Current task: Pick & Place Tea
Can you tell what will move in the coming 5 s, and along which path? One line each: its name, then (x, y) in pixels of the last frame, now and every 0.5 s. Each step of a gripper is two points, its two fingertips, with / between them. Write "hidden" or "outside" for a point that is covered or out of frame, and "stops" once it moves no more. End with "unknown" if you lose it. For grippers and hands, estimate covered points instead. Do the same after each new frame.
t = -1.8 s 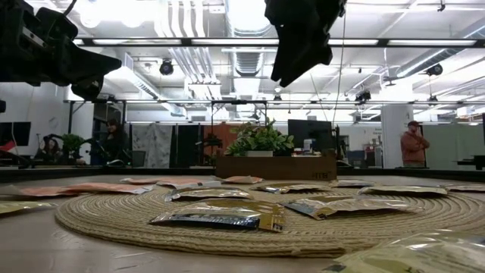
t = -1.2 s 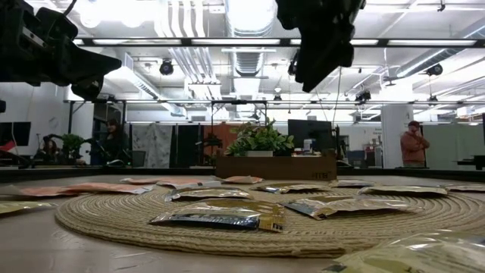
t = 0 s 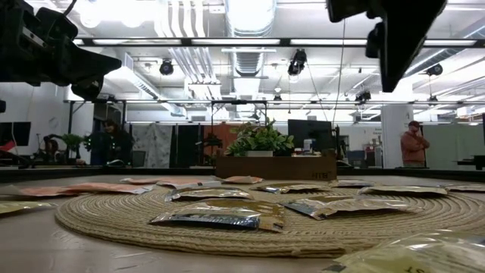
yellow tea packet: (402, 191) (402, 191) (402, 191) (402, 191) (403, 191) (405, 190) (407, 188) (380, 164) (305, 115) (286, 99) (299, 105)
robot's right gripper: (391, 81)/(387, 93) (433, 90)/(428, 104) (411, 135)/(406, 144) (393, 173)/(391, 174) (398, 193)/(393, 190) (396, 195)/(393, 194) (398, 194)/(397, 194) (385, 173)/(385, 173) (298, 111)/(299, 111) (287, 97)/(288, 97) (301, 103)/(302, 103)

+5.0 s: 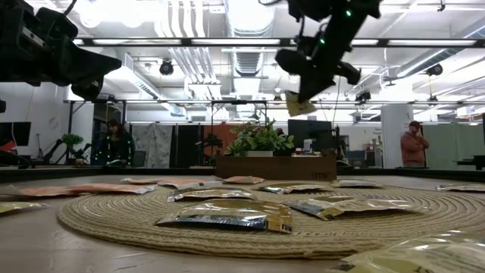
yellow tea packet: (299, 105) (305, 119) (310, 131) (308, 136) (307, 140) (306, 145) (306, 150) (307, 154) stops
robot's right gripper: (301, 103)/(302, 103) (313, 120)/(314, 120) (311, 132)/(312, 132) (309, 139)/(310, 139) (311, 141)/(312, 141) (308, 141)/(311, 142) (308, 144)/(316, 145) (298, 125)/(306, 126) (283, 68)/(288, 70) (284, 59)/(284, 59) (332, 46)/(332, 46)

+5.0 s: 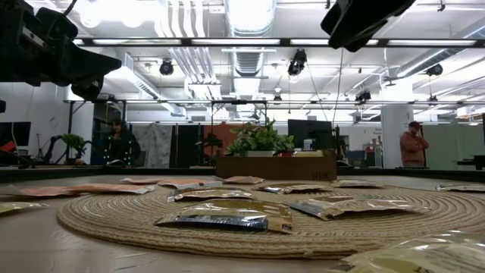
yellow tea packet: (426, 257) (426, 257) (426, 257) (426, 257) (426, 257) (426, 257) (426, 257) (426, 257) (444, 259) (444, 262) (380, 133)
robot's right gripper: (332, 46)/(332, 46) outside outside outside/(394, 28) outside outside outside/(407, 147) outside/(417, 236) outside outside (411, 147)/(373, 146)

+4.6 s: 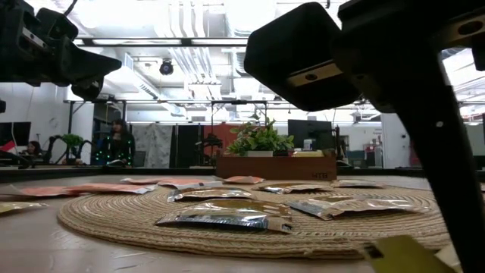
yellow tea packet: (443, 262) (364, 101) (240, 47) (230, 50) (248, 66) (275, 86) (307, 102) (313, 119) (308, 131) (310, 140) (311, 149)
robot's right gripper: outside (348, 108)/(322, 109) (221, 36)/(221, 39) (222, 54)/(225, 55) (247, 62)/(250, 61) (278, 87)/(282, 86) (317, 96)/(322, 96) (308, 117)/(312, 117) (304, 136)/(308, 135) (307, 136)/(311, 135) (305, 145)/(309, 143)

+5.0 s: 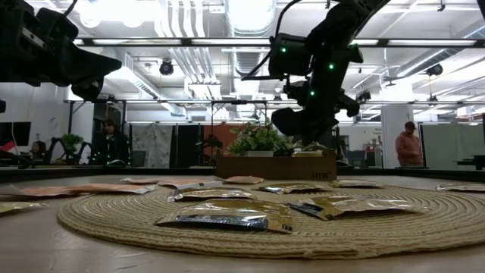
robot's right gripper: (305, 145)/(309, 143) (303, 146)/(307, 144) (306, 154)/(310, 153) (306, 154)/(311, 153) (308, 151)/(312, 150) (305, 151)/(313, 149) (301, 151)/(316, 147) (298, 133)/(311, 128) (262, 90)/(274, 88) (250, 57)/(251, 57) (263, 37)/(263, 37)

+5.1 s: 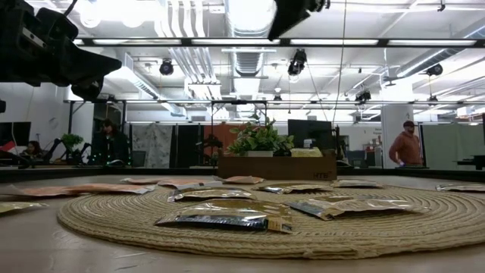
robot's right gripper: (271, 41)/(271, 41) (291, 43)/(291, 43) (337, 13)/(337, 13) (456, 4)/(456, 4) outside outside (412, 25)/(385, 47) outside/(431, 22) outside outside outside

